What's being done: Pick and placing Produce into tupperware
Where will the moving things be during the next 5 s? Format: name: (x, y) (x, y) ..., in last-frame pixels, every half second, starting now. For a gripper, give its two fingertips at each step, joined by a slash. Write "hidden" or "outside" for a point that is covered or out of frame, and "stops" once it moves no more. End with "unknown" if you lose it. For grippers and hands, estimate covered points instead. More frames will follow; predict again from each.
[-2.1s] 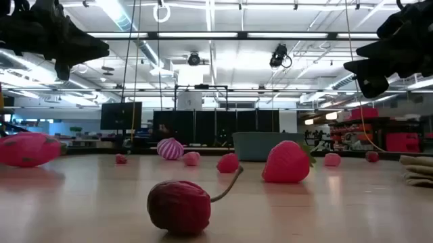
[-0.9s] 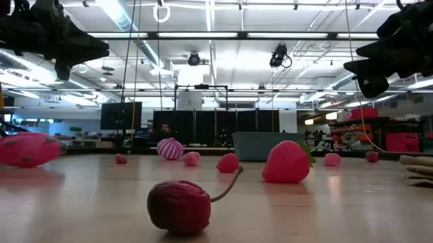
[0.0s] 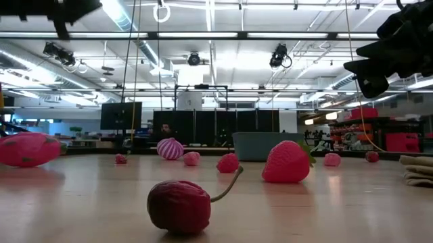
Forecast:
small dark red cherry: (372, 157) (372, 157) (372, 157) (372, 157) (372, 157) (372, 157) (372, 157) (372, 157) (373, 157) (373, 156) (335, 138)
robot's right gripper: (357, 54)/(344, 67) (353, 55)/(342, 68) (336, 40)/(333, 59) outside (343, 46)/(338, 51) (369, 107)/(357, 107) (375, 132)/(365, 134) (376, 153)/(367, 152) (371, 159)/(363, 156) (366, 160)/(362, 159) (353, 153)/(353, 153)

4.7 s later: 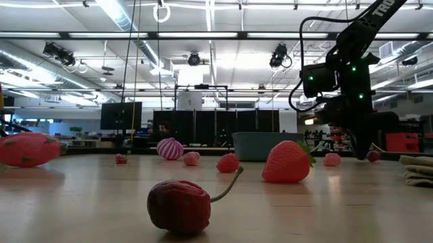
small dark red cherry: (373, 156) (309, 126) (246, 96) (242, 122) hidden hidden hidden hidden hidden hidden hidden
robot's right gripper: (363, 159)/(363, 159) (319, 126)/(319, 126) (226, 63)/(226, 63) (232, 113)/(232, 113) (239, 133)/(239, 133) (240, 135)/(243, 136) (269, 84)/(272, 87) (301, 9)/(299, 15) (331, 71)/(329, 82) (331, 153)/(334, 155) (322, 151)/(326, 152)

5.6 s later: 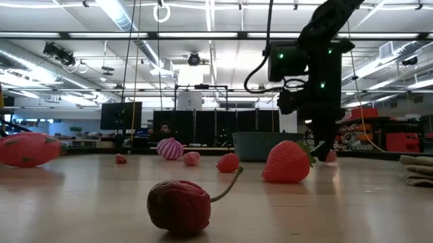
pink raspberry: (329, 157) (338, 157) (342, 158) (342, 158) (342, 158) (316, 122) (296, 94) hidden hidden hidden hidden
robot's right gripper: (322, 160)/(324, 157) (324, 159)/(326, 157) (333, 157)/(335, 152) (352, 166)/(354, 161) (343, 167)/(347, 163) (336, 153)/(338, 153) (274, 80)/(278, 85) (273, 134)/(278, 137) (272, 113)/(278, 121) (306, 97)/(315, 107) (292, 142)/(305, 146)

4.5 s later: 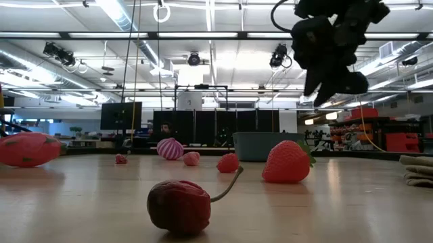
pink raspberry: hidden hidden hidden hidden (281, 140) (280, 103) (286, 127) hidden hidden hidden hidden
robot's right gripper: (306, 97)/(315, 107) (292, 142)/(305, 146) (278, 160)/(293, 163) (279, 159)/(292, 161) (272, 140)/(281, 144) (274, 103)/(279, 108) (278, 127)/(283, 131) (276, 114)/(283, 125) outside/(316, 24) (426, 39)/(387, 71) outside

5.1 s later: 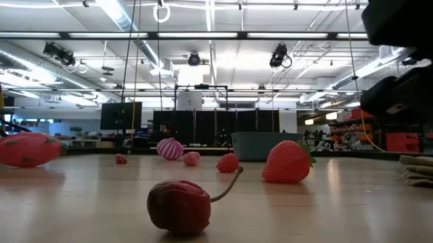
red cherry with long stem: hidden hidden hidden (421, 180) (369, 176) (337, 172) (334, 171) (334, 171) (334, 171) (334, 171) (329, 171)
robot's right gripper: outside outside outside/(427, 176) outside/(428, 173) (364, 164)/(362, 165) (324, 132)/(324, 132) (347, 111)/(334, 125) (312, 133)/(298, 142) (361, 117)/(336, 140) (361, 147)/(341, 158) (345, 180)/(331, 186)

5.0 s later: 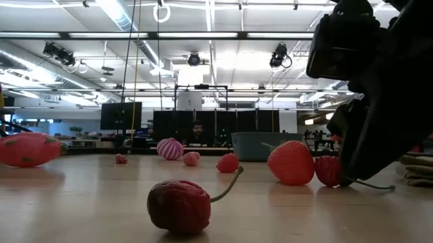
red cherry with long stem: (329, 171) (325, 169) (304, 145) (282, 120) (276, 122) hidden hidden hidden hidden hidden hidden
large red strawberry: (291, 163) (287, 163) (284, 163) stops
robot's left gripper: outside outside outside outside outside outside outside outside outside (142, 65)/(137, 55) (141, 131)/(129, 131)
robot's right gripper: (345, 180)/(331, 186) (342, 193)/(337, 192) (318, 172)/(318, 172) (287, 120)/(288, 120) (279, 126)/(280, 126) (274, 121)/(279, 124) (274, 56)/(276, 65) (278, 41)/(279, 51) (275, 49)/(276, 59) (274, 57)/(275, 67) (274, 57)/(275, 67)

